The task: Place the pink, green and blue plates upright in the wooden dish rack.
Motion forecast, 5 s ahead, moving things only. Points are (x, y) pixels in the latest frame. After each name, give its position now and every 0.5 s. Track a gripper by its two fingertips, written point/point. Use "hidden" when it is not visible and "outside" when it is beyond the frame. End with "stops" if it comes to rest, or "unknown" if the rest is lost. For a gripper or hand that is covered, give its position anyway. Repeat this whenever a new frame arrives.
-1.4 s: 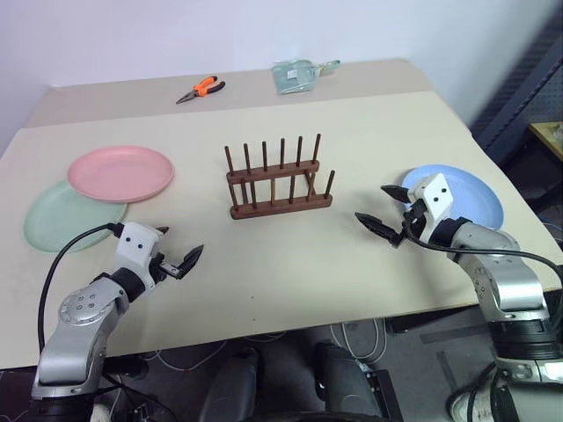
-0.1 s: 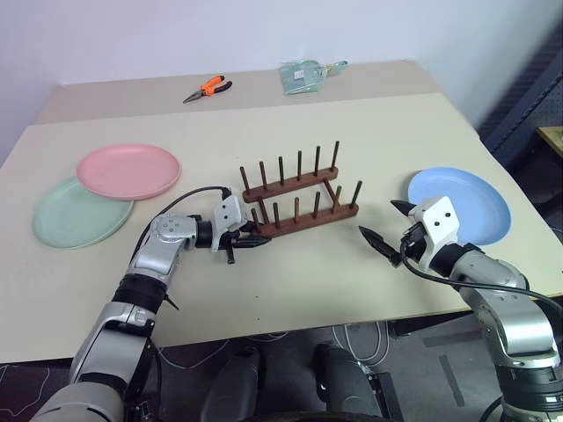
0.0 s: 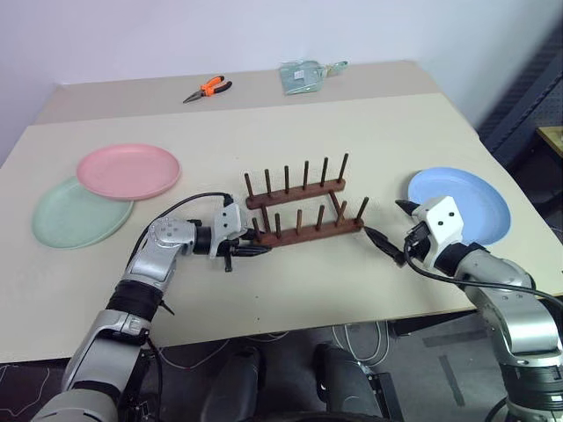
wooden dish rack: (305, 204) (304, 195) (303, 185) (300, 177) stops
pink plate: (128, 171) (127, 173) (126, 175) (122, 177) (121, 174) (128, 149) (250, 110) (311, 98) (335, 80) (350, 89) (346, 130)
green plate: (84, 209) (83, 211) (82, 213) (77, 216) (75, 214) stops
left gripper: (260, 232)/(273, 249) (258, 224)/(271, 238) (257, 216)/(270, 226) (233, 209)/(254, 217) (118, 173)/(126, 186) (98, 176)/(101, 184) (199, 130)/(200, 138) (251, 104)/(237, 117) (250, 134)/(248, 155) (274, 185)/(296, 212) (292, 203)/(312, 231)
right gripper: (362, 226)/(395, 201) (354, 224)/(377, 203) (345, 222)/(359, 204) (329, 223)/(341, 205) (301, 237)/(321, 206) (301, 232)/(325, 200) (300, 169)/(311, 165) (303, 147)/(309, 151) (326, 124)/(341, 121) (342, 111)/(365, 108) (343, 131)/(365, 127)

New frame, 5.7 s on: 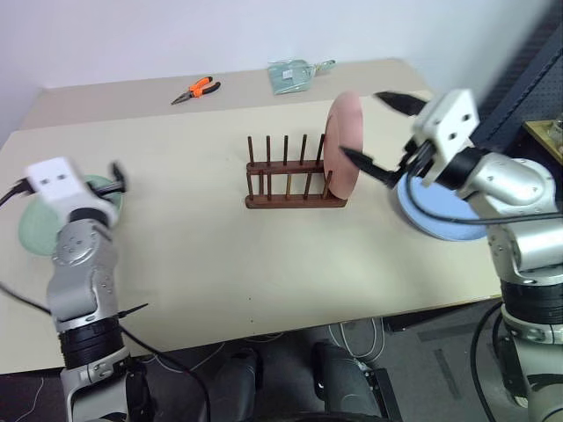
pink plate: (343, 146) (355, 147) (352, 147) (347, 146) (340, 145) (344, 145) (341, 144) (344, 145) (347, 145) (346, 145) (341, 145)
green plate: (70, 215) (83, 206) (194, 114) (257, 91) (265, 84) (280, 92) (299, 127) (302, 142) (304, 144) (303, 144) (299, 144)
blue plate: (446, 203) (457, 207) (454, 207) (450, 205) (444, 202) (448, 203) (446, 201) (448, 202) (451, 203) (439, 166) (348, 13)
left gripper: (79, 178)/(95, 187) (70, 225)/(75, 234) (148, 136)/(150, 144) (201, 113)/(202, 121) (136, 92)/(114, 101) (212, 199)/(229, 209) (244, 207)/(259, 218) (250, 207)/(265, 219) (259, 207)/(273, 221) (252, 205)/(266, 218) (202, 188)/(219, 198)
right gripper: (340, 147)/(373, 94) (262, 215)/(276, 160) (259, 210)/(269, 156) (251, 154)/(259, 155) (257, 146)/(264, 151) (271, 117)/(291, 115) (283, 128)/(308, 128) (330, 172)/(362, 157) (392, 222)/(425, 194) (415, 174)/(424, 162) (378, 0)/(391, 0)

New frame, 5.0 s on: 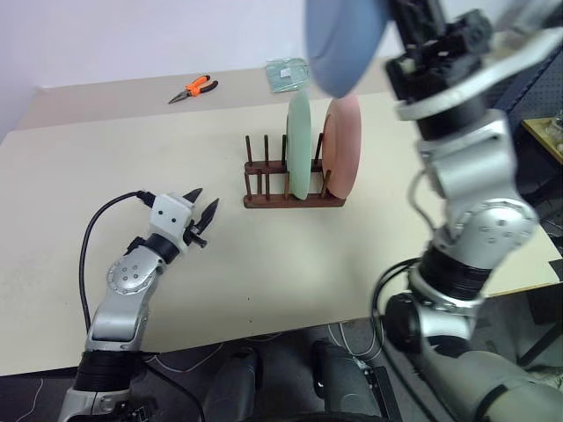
green plate: (299, 144) (299, 144) (299, 145) (302, 145) (307, 146) (307, 146) (308, 145) (321, 147) (322, 147) (322, 146) (317, 146)
blue plate: (348, 13) (259, 95) (262, 105) (263, 114) (264, 114) (256, 130) (248, 146) (259, 145) stops
left gripper: (202, 188)/(219, 198) (177, 202)/(194, 211) (185, 203)/(202, 211) (192, 205)/(209, 213) (197, 207)/(214, 215) (197, 206)/(214, 215) (197, 206)/(214, 215) (227, 211)/(243, 222) (267, 219)/(280, 233) stops
right gripper: (378, 0)/(391, 0) (253, 54)/(267, 57) (254, 65)/(266, 67) (254, 73)/(266, 75) (255, 74)/(267, 76) (240, 72)/(252, 73) (225, 70)/(238, 69) (292, 107)/(313, 92) (321, 193)/(325, 188) (325, 195)/(330, 191) (327, 195)/(332, 191)

